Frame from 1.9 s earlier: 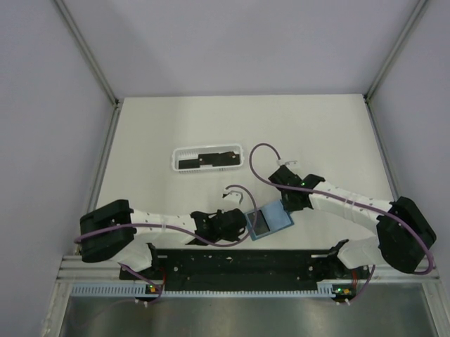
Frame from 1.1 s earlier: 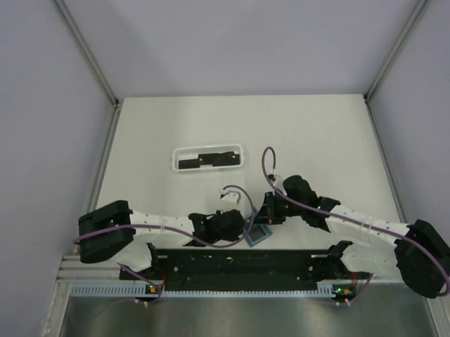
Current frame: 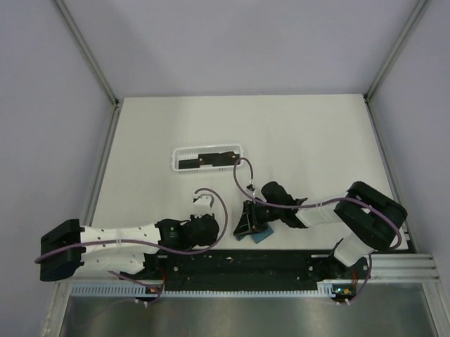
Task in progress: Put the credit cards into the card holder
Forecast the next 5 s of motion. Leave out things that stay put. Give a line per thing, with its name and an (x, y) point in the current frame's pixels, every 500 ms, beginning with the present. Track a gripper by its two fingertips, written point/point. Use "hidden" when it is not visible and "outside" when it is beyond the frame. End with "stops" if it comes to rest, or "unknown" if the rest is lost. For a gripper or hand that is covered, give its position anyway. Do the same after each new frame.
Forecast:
blue card holder: (257, 227) (257, 227) (256, 227) (254, 225) (254, 225) (255, 224) (268, 207) (278, 198) (269, 209) (261, 219) (261, 218)
robot's left gripper: (216, 232)/(216, 232) (216, 220)/(216, 220) (234, 215)/(234, 215) (250, 223)/(250, 223) (248, 229)/(248, 229) (248, 229)/(248, 229) (236, 229)/(236, 229) (214, 216)/(229, 218) (205, 213)/(223, 212) (200, 215)/(220, 213) (227, 207)/(232, 208)
robot's right gripper: (234, 233)/(239, 234) (246, 207)/(249, 206) (256, 228)/(256, 228) (256, 221)/(256, 221) (261, 216)/(270, 215) (255, 226)/(263, 225) (264, 218)/(265, 218) (293, 203)/(293, 203) (271, 213)/(275, 212) (258, 207)/(269, 206) (273, 208)/(284, 208)

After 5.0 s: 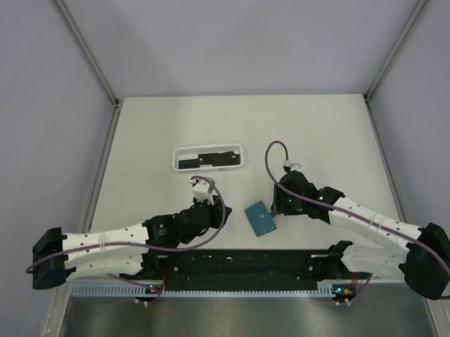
robot's left gripper: (225, 207)/(230, 208) (240, 206)/(246, 208) (249, 211)/(253, 212) (257, 210)/(260, 212) (259, 214)/(261, 214) (258, 216)/(259, 217) (257, 217)/(259, 217) (255, 216)/(256, 217) stops
robot's right gripper: (273, 208)/(284, 208) (278, 212)/(285, 212) (276, 210)/(277, 210) (275, 210)/(276, 210) (275, 210)/(275, 210) (270, 212)/(270, 212) (261, 217)/(265, 217) (258, 215)/(261, 215) (264, 209)/(267, 209) (266, 214)/(268, 214) (262, 215)/(264, 215)

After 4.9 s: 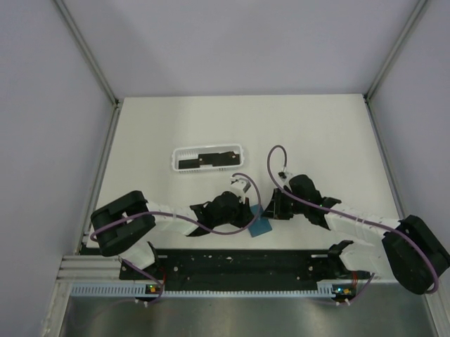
robot's right gripper: (262, 215)/(264, 215) (261, 216)/(263, 217) (261, 216)/(263, 217) (259, 216)/(261, 216) (257, 215)/(259, 215) (253, 212)/(255, 212) (253, 212)/(254, 212) (254, 212)/(255, 212) (260, 213)/(263, 213) (263, 213)/(267, 213) (263, 210)/(266, 210)

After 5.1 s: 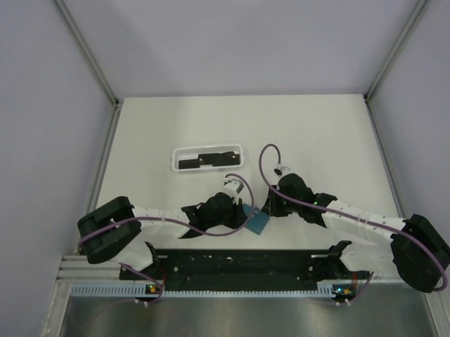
robot's right gripper: (262, 210)/(266, 210) (261, 210)/(265, 210) (258, 212)/(262, 212) (258, 209)/(261, 209) (256, 207)/(258, 207) (252, 209)/(255, 208) (252, 210)/(254, 210) stops

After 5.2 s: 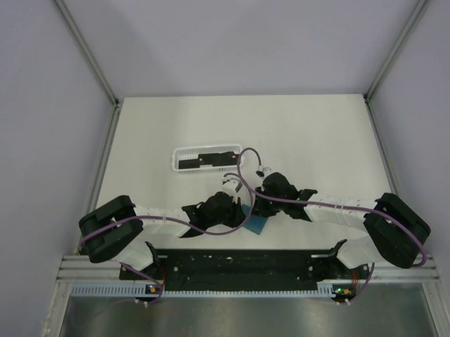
blue card holder: (252, 220) (252, 220) (252, 220) (252, 220) (252, 219) (254, 224) (257, 227) (258, 228) (256, 224) (255, 218) (254, 212)
robot's left gripper: (246, 217)/(246, 217) (246, 217)/(246, 217) (246, 217)/(246, 217) (246, 217)/(246, 217) (246, 218)/(246, 218) (246, 218)/(246, 218) (247, 218)/(247, 218) (246, 217)/(246, 217) (239, 215)/(239, 215) (228, 214)/(228, 214) (217, 214)/(218, 214)
robot's right gripper: (252, 213)/(253, 212) (251, 213)/(252, 213) (252, 213)/(253, 213) (253, 214)/(253, 214) (254, 216)/(254, 216) (255, 218)/(256, 218) (264, 215)/(270, 214) (263, 228)/(268, 227) (268, 242)/(272, 241) (255, 243)/(259, 241) (247, 226)/(251, 225)

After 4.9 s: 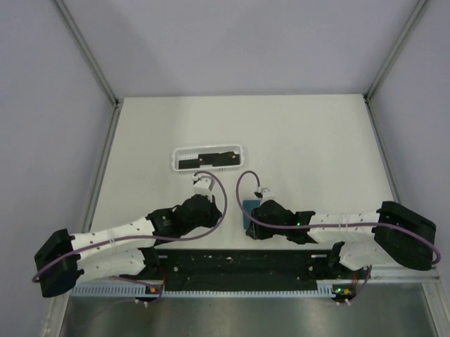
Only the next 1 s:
robot's left gripper: (220, 213)/(220, 213) (206, 211)/(216, 213) (192, 210)/(216, 212)
robot's right gripper: (247, 232)/(251, 231) (239, 218)/(244, 216) (261, 207)/(281, 205)

